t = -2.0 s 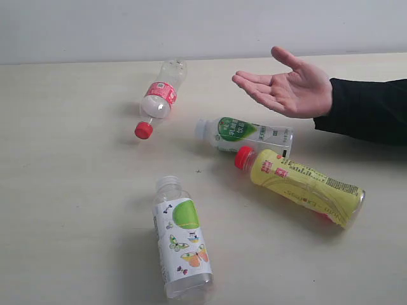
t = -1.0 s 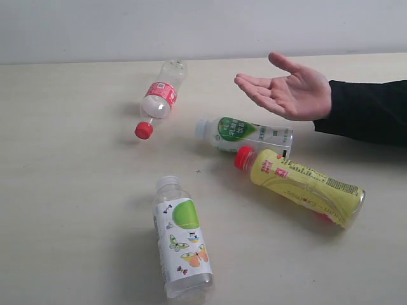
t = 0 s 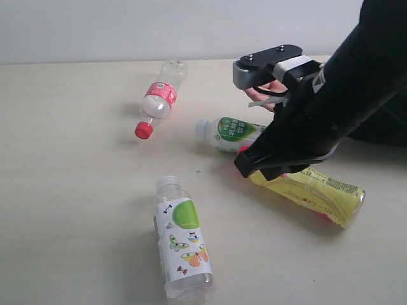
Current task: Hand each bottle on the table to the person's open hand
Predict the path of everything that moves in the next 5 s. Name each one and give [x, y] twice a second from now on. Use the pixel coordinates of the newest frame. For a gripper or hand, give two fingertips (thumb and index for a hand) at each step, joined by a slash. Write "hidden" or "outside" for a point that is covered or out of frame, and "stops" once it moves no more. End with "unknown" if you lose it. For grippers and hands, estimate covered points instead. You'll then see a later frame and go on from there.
clear bottle with butterfly label: [182, 240] [182, 240] [182, 240] [182, 240] [182, 240] [184, 240] [191, 240] [219, 210] [340, 137] [342, 93] [284, 73]
person's hand: [271, 57]/[237, 76] [271, 57]/[237, 76] [270, 58]/[237, 78] [270, 59]/[236, 79] [269, 59]/[235, 80] [268, 60]/[234, 82] [267, 62]/[233, 85] [269, 62]/[233, 85] [272, 61]/[233, 85] [273, 60]/[233, 87] [270, 61]/[234, 83]
robot's right gripper: [266, 172]/[266, 172] [203, 188]/[220, 176] [157, 220]/[201, 193] [152, 238]/[200, 209] [150, 244]/[198, 217] [152, 250]/[199, 222] [161, 254]/[197, 230] [168, 234]/[208, 207] [285, 149]/[331, 123] [304, 94]/[348, 84] [253, 74]/[287, 67]

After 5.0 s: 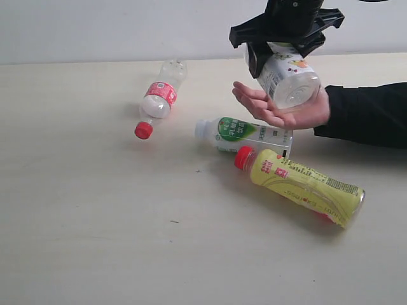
clear bottle with butterfly label: [284, 73] [290, 84] [296, 94] [297, 100] [295, 100] [294, 98] [293, 97] [293, 97] [293, 97] [293, 97] hidden
robot's right gripper: [253, 74]/[287, 67] [258, 84]/[291, 77] [267, 95]/[300, 88] [267, 104]/[300, 96] [263, 104]/[304, 94] [263, 102]/[308, 91] [281, 36]/[329, 26] outside outside outside outside

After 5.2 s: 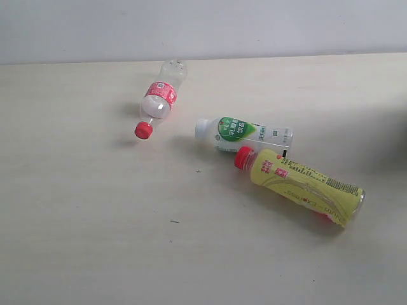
person's hand: outside outside outside outside outside outside [300, 24]/[259, 43] [281, 43]/[237, 69] [274, 53]/[230, 81] [275, 51]/[231, 78] [274, 51]/[231, 78]
robot's right gripper: outside outside outside outside outside outside outside [383, 112]/[383, 112] [337, 166]/[342, 160] [307, 193]/[322, 162] [311, 204]/[320, 171]

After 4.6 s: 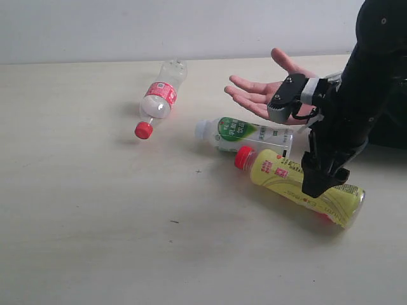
yellow bottle with red cap: [301, 185] [301, 186] [306, 194] [309, 186] [317, 146] [331, 111] [349, 91] [308, 85] [293, 95] stops
white bottle with green label: [245, 137] [245, 137] [245, 138] [245, 141] [244, 146] stops
person's hand: [275, 50]/[231, 78] [274, 51]/[231, 78] [274, 51]/[230, 78] [274, 52]/[230, 79] [273, 55]/[230, 81] [272, 58]/[230, 85] [272, 60]/[230, 87] [275, 61]/[232, 85] [280, 65]/[237, 80] [282, 65]/[244, 74] [284, 65]/[245, 71]
robot's right gripper: [308, 194]/[321, 162] [310, 208]/[319, 175] [310, 221]/[318, 194] [311, 220]/[321, 197] [317, 181]/[330, 154] [322, 131]/[344, 102] [331, 125]/[361, 100] [288, 104]/[322, 93] [275, 113]/[306, 103] [275, 113]/[306, 103] [276, 115]/[312, 101]

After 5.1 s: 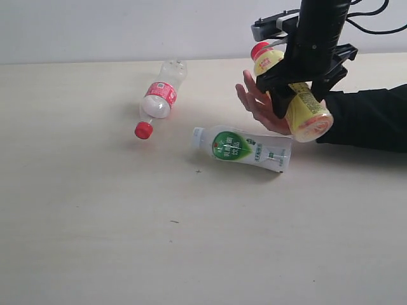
yellow bottle with red cap: [293, 94] [293, 92] [290, 92] [290, 88] [303, 74] hidden hidden hidden hidden hidden hidden
person's hand: [284, 65]/[245, 71] [284, 65]/[247, 69] [284, 65]/[248, 68] [286, 61]/[249, 65] [300, 33]/[266, 49] outside outside outside outside outside [391, 0]/[362, 11]
robot's right gripper: [277, 115]/[313, 101] [277, 96]/[314, 82] [298, 43]/[326, 33] [372, 42]/[372, 42] outside outside outside outside stops

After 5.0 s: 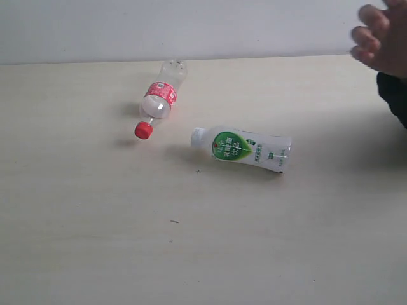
person's hand: [391, 0]/[362, 11] [323, 4]/[274, 17] [294, 26]/[250, 45] [278, 45]/[239, 62] [275, 53]/[236, 69] [272, 58]/[232, 76] [273, 58]/[231, 77] [273, 58]/[230, 76] [274, 59]/[230, 75] stops
robot's left gripper: outside outside outside outside outside outside outside outside [174, 126]/[174, 126] [223, 133]/[222, 148] [241, 125]/[237, 164]

